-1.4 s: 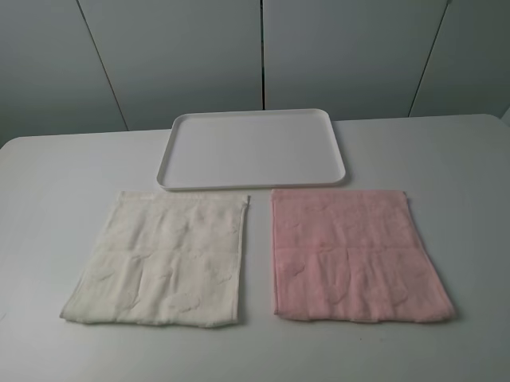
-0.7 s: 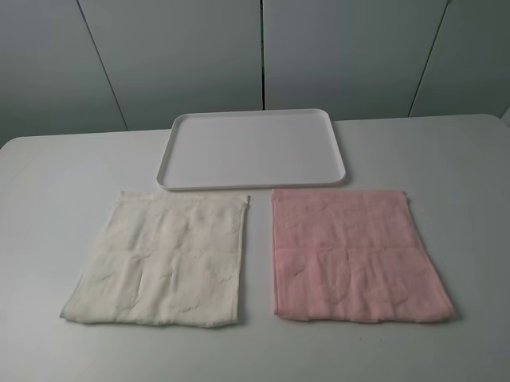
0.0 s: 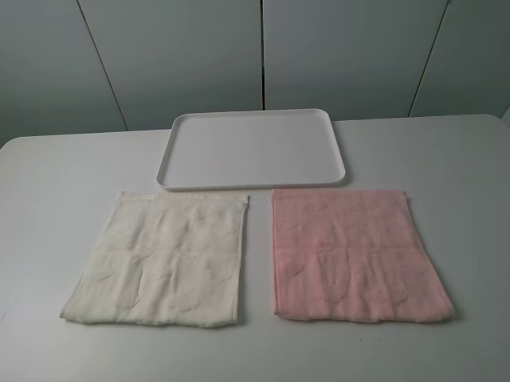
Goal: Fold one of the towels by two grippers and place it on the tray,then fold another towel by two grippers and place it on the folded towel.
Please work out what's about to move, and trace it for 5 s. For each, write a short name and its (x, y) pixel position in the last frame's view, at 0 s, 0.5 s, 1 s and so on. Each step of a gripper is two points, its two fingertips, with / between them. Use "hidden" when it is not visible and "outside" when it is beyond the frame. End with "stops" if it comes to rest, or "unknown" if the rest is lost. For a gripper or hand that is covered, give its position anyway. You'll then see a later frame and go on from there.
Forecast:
left gripper: outside outside outside (88, 146)/(92, 134) (189, 203)/(197, 192) (270, 295)/(279, 282) (286, 351)/(289, 326) (297, 336)/(295, 309) (293, 335)/(290, 307) stops
right gripper: outside outside outside (455, 182)/(462, 197) (447, 190)/(456, 203) (456, 206)/(468, 218) (468, 203)/(474, 223) (495, 168)/(475, 234) (477, 184)/(470, 249) (462, 218)/(474, 286) (460, 262)/(486, 334)

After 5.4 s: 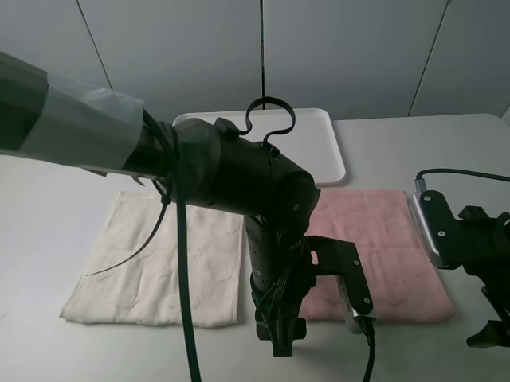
pink towel: (355, 257) (355, 257) (355, 257) (355, 257) (355, 257) (357, 260) (359, 260) (361, 258) (362, 244) (359, 221) (357, 215)
left gripper: (291, 335)/(288, 308) (291, 335)/(288, 308) (291, 335)/(288, 308) (291, 335)/(288, 308) (291, 335)/(288, 308) (291, 334)/(288, 309) (295, 321)/(293, 309) (296, 304)/(295, 299) (300, 272)/(299, 267) (298, 221)/(299, 217) (294, 195)/(296, 191)
right gripper: (462, 283)/(469, 343) (462, 299)/(472, 359) (457, 302)/(468, 360) (453, 305)/(464, 362) (447, 306)/(460, 357) (436, 300)/(441, 319) (434, 299)/(437, 311) (434, 299)/(436, 311) (436, 275)/(435, 287) (429, 233)/(427, 240) (421, 204)/(420, 209)

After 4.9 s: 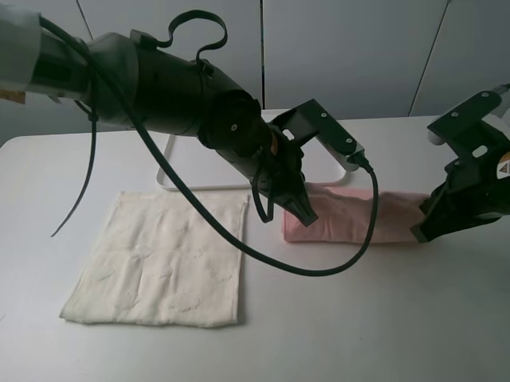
left gripper: (295, 195)/(296, 191) (291, 193)/(293, 189) (290, 190)/(293, 186) (285, 199)/(295, 191) (266, 204)/(293, 205) (252, 204)/(295, 217) (252, 208)/(297, 217) (251, 209)/(295, 217) (252, 214)/(296, 222) stops
right gripper: (422, 205)/(422, 209) (414, 200)/(413, 205) (416, 187)/(416, 193) (418, 180)/(422, 188) (411, 182)/(444, 181) (414, 178)/(477, 171) (418, 182)/(480, 180) (413, 195)/(473, 192) (411, 204)/(469, 199) (411, 218)/(465, 213) (409, 222)/(460, 219)

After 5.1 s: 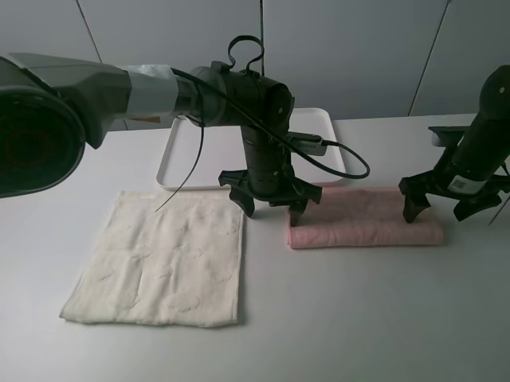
pink towel: (363, 217) (364, 217) (367, 218) (367, 218) (367, 216) (354, 217) (339, 216) (326, 215) (320, 215) (316, 216) (312, 216)
left gripper: (249, 216)/(293, 225) (250, 216)/(293, 225) (253, 216)/(296, 226) (253, 216)/(296, 226) (253, 215)/(295, 225) (250, 214)/(293, 225) (248, 214)/(290, 224) (245, 213)/(287, 224) (243, 213)/(285, 223) (243, 213)/(284, 222) (245, 198)/(287, 207)
right gripper: (409, 222)/(459, 220) (408, 224)/(451, 224) (416, 224)/(434, 219) (418, 224)/(430, 218) (420, 211)/(430, 206) (389, 201)/(399, 198) (364, 198)/(373, 200) (345, 194)/(352, 199) (328, 198)/(336, 203) (316, 203)/(326, 207) (313, 201)/(324, 207)

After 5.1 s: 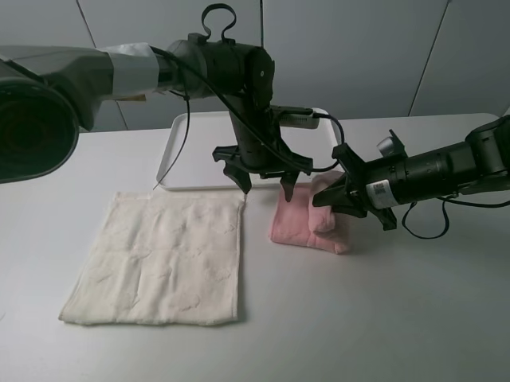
pink towel: (311, 216) (310, 216) (309, 216) (310, 214) (310, 214) (310, 214) (311, 215) (312, 211) (318, 167) (308, 118) (277, 129)
left gripper: (246, 193)/(288, 201) (243, 163)/(285, 166) (240, 153)/(282, 155) (237, 150)/(277, 152) (236, 150)/(277, 152) (237, 150)/(278, 152) (237, 150)/(278, 152) (239, 146)/(278, 149) (226, 115)/(264, 119) (176, 125)/(212, 130) (158, 138)/(196, 143)
right gripper: (313, 201)/(324, 206) (311, 197)/(322, 205) (302, 183)/(316, 203) (318, 160)/(340, 190) (335, 192)/(365, 214) (328, 200)/(359, 218) (323, 212)/(347, 224) (328, 214)/(340, 217) (329, 162)/(340, 165) (318, 110)/(329, 113) (288, 122)/(297, 125)

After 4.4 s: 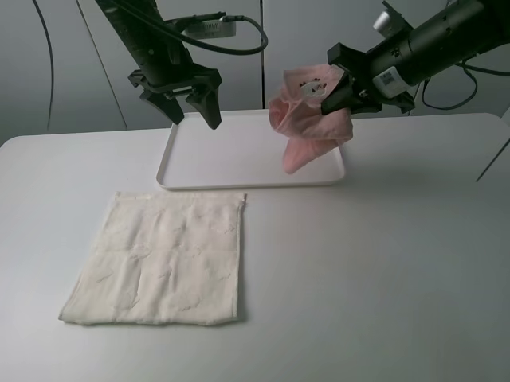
pink towel: (312, 116) (281, 128) (250, 139) (240, 143) (245, 142) (251, 141) (256, 146) stops
left gripper: (178, 123)/(214, 128) (160, 136)/(198, 142) (143, 149)/(181, 155) (136, 154)/(175, 161) (137, 154)/(175, 161) (133, 154)/(171, 162) (115, 154)/(147, 167) (104, 157)/(113, 161) (70, 223)/(80, 222) (51, 291)/(56, 242) (58, 316)/(61, 271)
right gripper: (322, 109)/(332, 111) (291, 120)/(301, 124) (261, 132)/(270, 136) (250, 136)/(262, 142) (254, 135)/(270, 145) (257, 115)/(286, 126) (288, 81)/(325, 78) (308, 99)/(346, 98) (288, 189)/(298, 197) (236, 275)/(258, 279) (227, 289)/(243, 302)

